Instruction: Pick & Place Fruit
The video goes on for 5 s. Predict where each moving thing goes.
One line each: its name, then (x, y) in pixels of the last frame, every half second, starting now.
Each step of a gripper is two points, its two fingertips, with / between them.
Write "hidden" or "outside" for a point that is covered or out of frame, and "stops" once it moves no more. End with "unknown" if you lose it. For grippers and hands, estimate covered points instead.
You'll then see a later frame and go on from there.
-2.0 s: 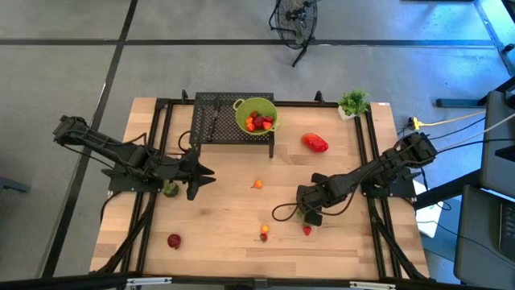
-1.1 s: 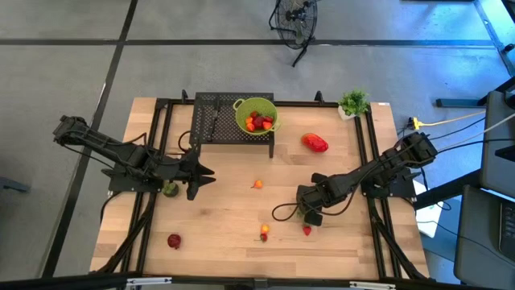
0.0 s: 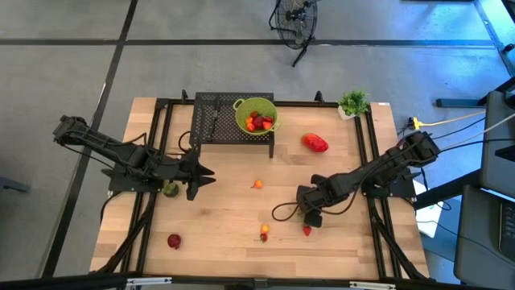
robot's right gripper: (307, 208)/(308, 203) (305, 205)/(306, 201) (304, 204)/(305, 200) (300, 203)/(301, 199) (291, 204)/(292, 200) (284, 198)/(285, 195) (285, 201)/(285, 201) (283, 197)/(281, 190) (287, 197)/(283, 187) (284, 199)/(280, 191) (282, 199)/(280, 193)

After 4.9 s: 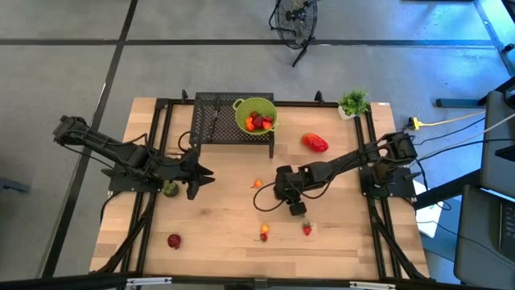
red strawberry: hidden hidden (276, 192) (267, 186) (257, 163) (258, 124) (262, 110) (263, 111) (263, 114) stops
robot's right gripper: (282, 199)/(280, 192) (281, 196)/(281, 195) (282, 195)/(282, 195) (271, 189)/(271, 189) (259, 167)/(259, 167) (259, 130)/(259, 130) (266, 111)/(266, 111) (267, 117)/(267, 116) (266, 117)/(266, 116) (262, 118)/(265, 113) (270, 118)/(273, 109)

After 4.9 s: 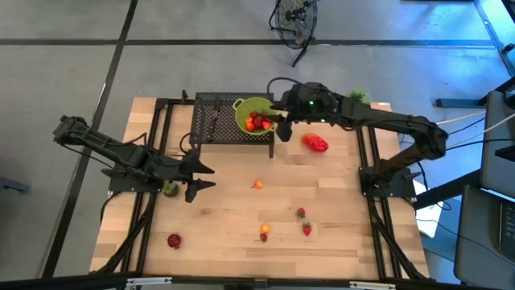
robot's left gripper: (215, 173)/(216, 184) (216, 175)/(216, 186) (224, 175)/(223, 187) (209, 174)/(210, 186) (194, 181)/(195, 193) (182, 179)/(186, 193) (180, 176)/(181, 195) (172, 175)/(173, 194) (174, 180)/(173, 199) stops
robot's right gripper: (266, 116)/(270, 107) (283, 131)/(284, 123) (297, 143)/(298, 138) (298, 152)/(298, 149) stops

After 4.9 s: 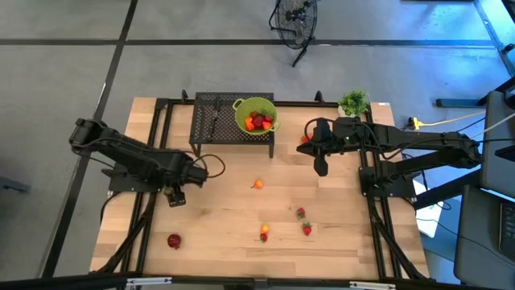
dark mangosteen with green cap: (170, 188) (170, 188) (170, 188) (170, 189) (170, 189) (170, 189) (183, 189) (206, 184) (229, 179) (241, 171) (251, 159)
robot's left gripper: (172, 181)/(175, 198) (171, 179)/(174, 195) (168, 181)/(171, 197) (168, 183)/(171, 199) (168, 185)/(170, 198) (169, 185)/(169, 197) (184, 187)/(185, 199) (206, 181)/(207, 193) (236, 174)/(235, 187) (250, 163)/(248, 177) (257, 153)/(256, 168)
robot's right gripper: (297, 150)/(297, 148) (297, 150)/(297, 149) (297, 150)/(297, 149) (297, 150)/(297, 149) (297, 150)/(297, 149) (297, 150)/(297, 149) (298, 154)/(298, 152) (299, 163)/(299, 161) (301, 169)/(301, 167) (302, 174)/(302, 172) (302, 174)/(302, 173)

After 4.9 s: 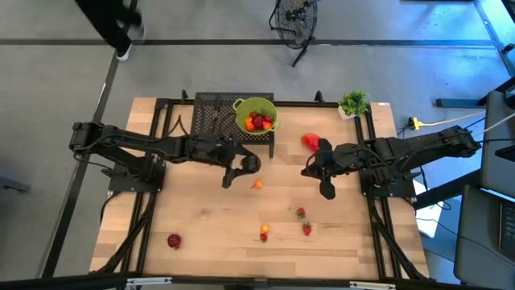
dark mangosteen with green cap: (251, 164) (251, 141) (250, 121) (248, 115) (245, 109) stops
robot's left gripper: (256, 157)/(255, 171) (256, 135)/(259, 150) (249, 110)/(255, 124) (239, 95)/(247, 106) (241, 97)/(249, 107) (247, 105)/(255, 115) (247, 106)/(256, 116) (245, 104)/(255, 116) (248, 98)/(258, 112) (241, 107)/(249, 123) (240, 140)/(244, 158)
robot's right gripper: (302, 174)/(302, 173) (302, 174)/(302, 173) (302, 174)/(302, 173) (302, 174)/(302, 173) (302, 174)/(302, 172) (302, 173)/(302, 171) (302, 173)/(302, 171) (302, 173)/(302, 171) (302, 173)/(302, 171) (303, 182)/(303, 180) (301, 200)/(301, 199)

